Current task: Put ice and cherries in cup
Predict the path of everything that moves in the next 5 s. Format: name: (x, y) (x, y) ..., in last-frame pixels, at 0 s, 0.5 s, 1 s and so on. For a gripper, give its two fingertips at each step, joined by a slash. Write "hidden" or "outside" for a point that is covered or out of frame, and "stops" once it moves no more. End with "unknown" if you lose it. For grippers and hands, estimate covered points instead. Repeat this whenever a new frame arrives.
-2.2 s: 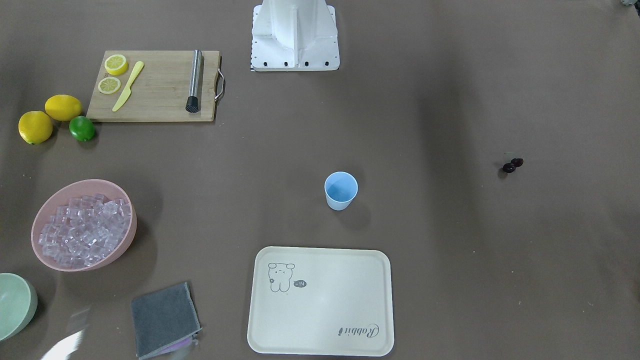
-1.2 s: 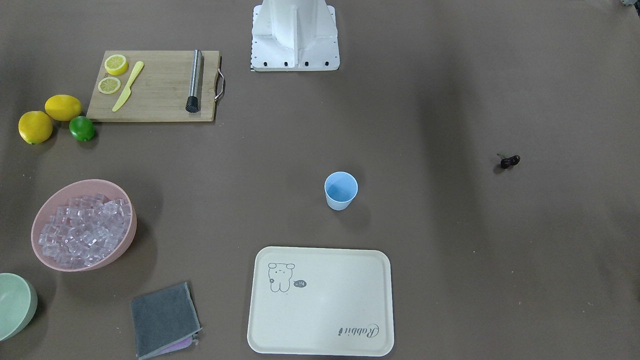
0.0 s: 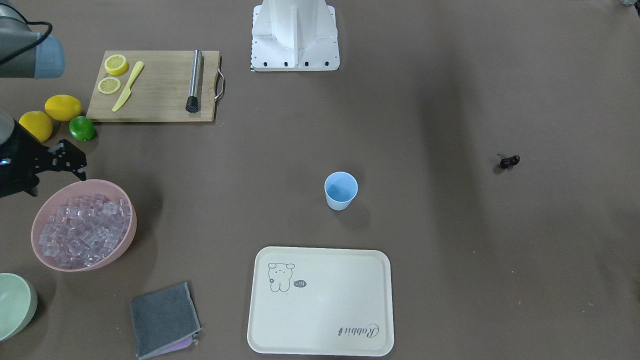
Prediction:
clear ice cube: (111, 208) (111, 208) (111, 208) (111, 208) (111, 208) (155, 202) (228, 192) (280, 187) (303, 191) (326, 194) (340, 196)
left gripper: (35, 195)/(84, 179) (59, 202)/(104, 194) (83, 208)/(122, 208) (91, 208)/(120, 209) (99, 208)/(118, 210) (147, 202)/(161, 203) (221, 193)/(234, 191) (273, 187)/(287, 183) (295, 183)/(312, 181) (318, 180)/(337, 179) (293, 187)/(318, 185)

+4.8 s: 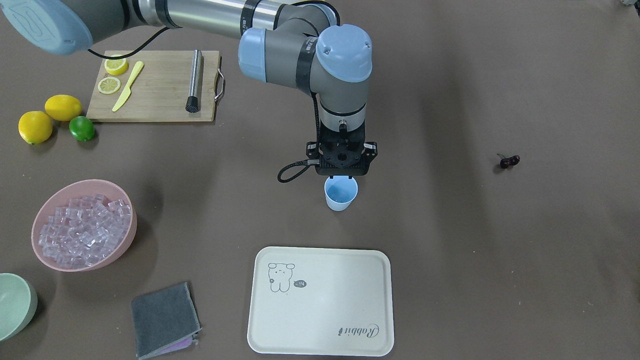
left gripper: (331, 178)/(352, 178) (236, 200)/(266, 196) (150, 218)/(186, 210) (84, 226)/(119, 217) (50, 229)/(81, 221) (56, 227)/(81, 220) (57, 226)/(82, 218) (58, 224)/(83, 217) (62, 223)/(83, 216) (68, 221)/(82, 216) (69, 219)/(84, 214)

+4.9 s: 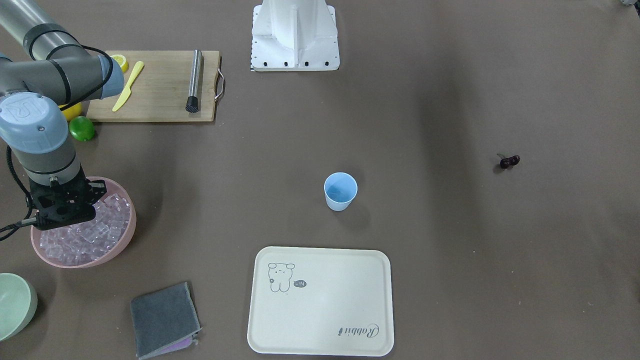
left gripper: (69, 219)/(84, 214) (66, 219)/(86, 213) (63, 219)/(89, 212) (63, 219)/(91, 210) (66, 218)/(93, 207) (68, 217)/(90, 208) (70, 217)/(88, 208) (73, 217)/(87, 209) (76, 220)/(100, 212) (80, 226)/(110, 217) (83, 235)/(118, 225)

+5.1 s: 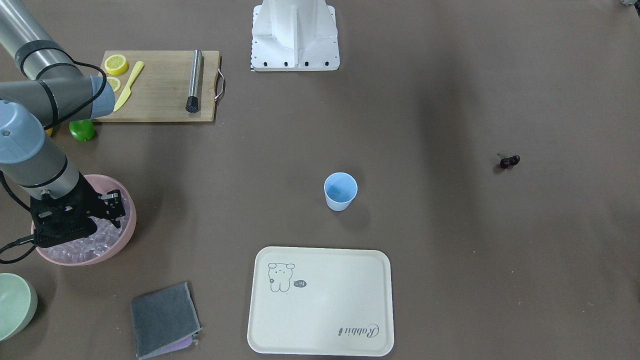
clear ice cube: (100, 228) (100, 228) (100, 228) (100, 228) (99, 228) hidden hidden (313, 182) (325, 185) (339, 189) (342, 194)
left gripper: (83, 236)/(119, 226) (81, 238)/(115, 229) (79, 240)/(111, 231) (84, 237)/(110, 230) (89, 234)/(109, 228) (103, 221)/(121, 216) (173, 203)/(190, 198) (289, 187)/(306, 183) (314, 185)/(335, 181) (324, 184)/(351, 180) (280, 192)/(317, 186)

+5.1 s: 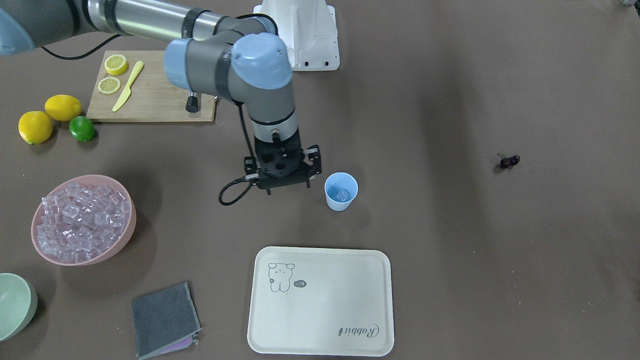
clear ice cube: (50, 203) (50, 203) (50, 203) hidden hidden hidden hidden hidden hidden (306, 175) (320, 182)
left gripper: (269, 194)/(308, 187) (207, 196)/(247, 187) (54, 203)/(92, 193) (30, 206)/(61, 197) (38, 209)/(61, 201) (44, 211)/(60, 203) (48, 210)/(62, 204) (58, 211)/(73, 205) (163, 195)/(178, 191) (299, 175)/(315, 173) (311, 181)/(334, 177)

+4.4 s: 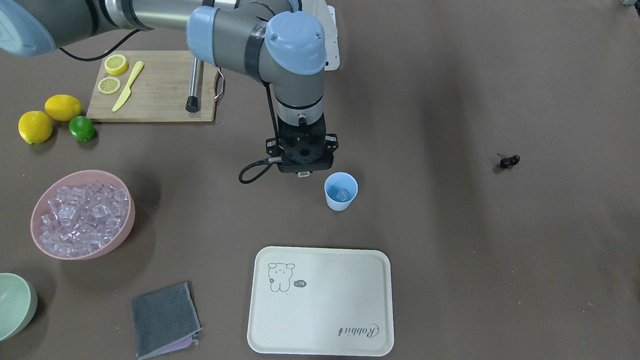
clear ice cube: (303, 173) (317, 180) (331, 188) (338, 191) stops
left gripper: (296, 174)/(311, 172) (308, 180)/(330, 176) (320, 185)/(348, 180) outside outside outside outside outside outside outside outside
right gripper: outside outside outside outside outside (580, 165)/(621, 167) (557, 164)/(597, 165) (535, 162)/(573, 163) (513, 161)/(549, 161) (503, 164)/(536, 163) (495, 166)/(524, 165)

